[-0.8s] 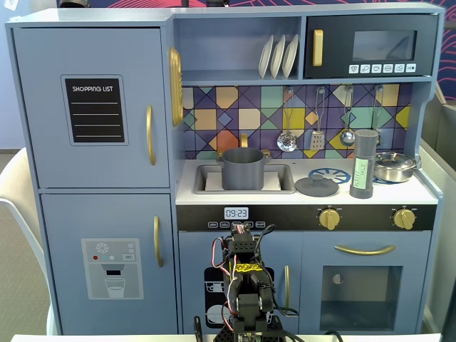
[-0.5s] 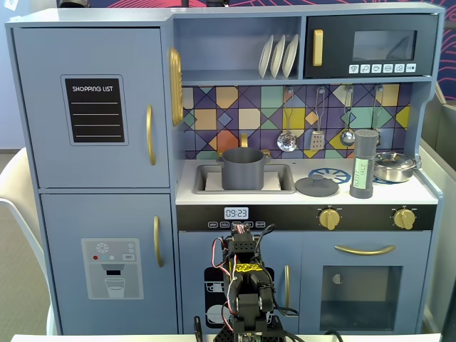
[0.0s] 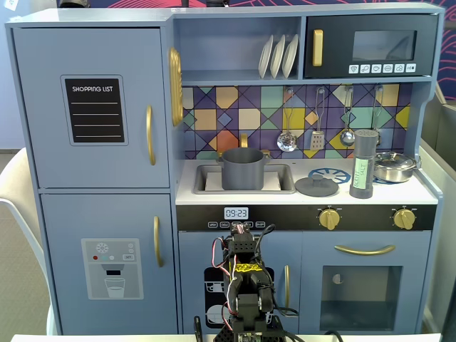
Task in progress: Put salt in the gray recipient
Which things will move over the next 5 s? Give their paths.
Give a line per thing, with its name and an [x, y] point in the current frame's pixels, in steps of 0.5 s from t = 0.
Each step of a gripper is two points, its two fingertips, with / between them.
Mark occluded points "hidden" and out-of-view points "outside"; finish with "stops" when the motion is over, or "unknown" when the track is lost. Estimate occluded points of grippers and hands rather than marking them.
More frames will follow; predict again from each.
gray salt shaker with green label: [363, 164] [363, 164] [363, 164] [363, 164] [363, 160] [319, 135] [254, 117] [230, 113] [221, 111] [232, 110] [281, 118]
black robot gripper: [241, 227]/[237, 227] [304, 197]/[289, 195] [367, 167]/[342, 164] [386, 165]/[358, 162] [378, 160]/[357, 156] [331, 143]/[312, 128] [254, 128]/[257, 107] [226, 123]/[239, 104] [215, 119]/[232, 103] [227, 118]/[242, 102] [284, 129]/[281, 110]

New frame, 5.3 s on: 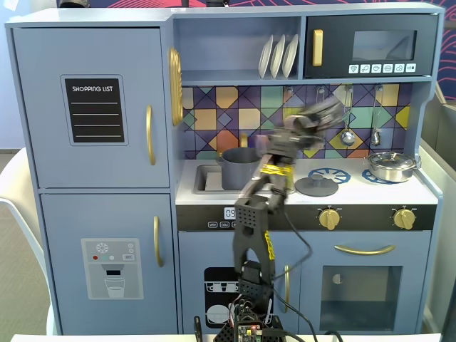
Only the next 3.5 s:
gray salt shaker with green label: [311, 123] [357, 137] [361, 161] [361, 163] stops
black robot gripper: [318, 136]/[304, 115] [373, 133]/[348, 132] [377, 155]/[352, 153] [376, 157]/[351, 154] [345, 170]/[321, 165] [313, 182]/[291, 177] [240, 195]/[234, 194] [241, 227]/[237, 227]

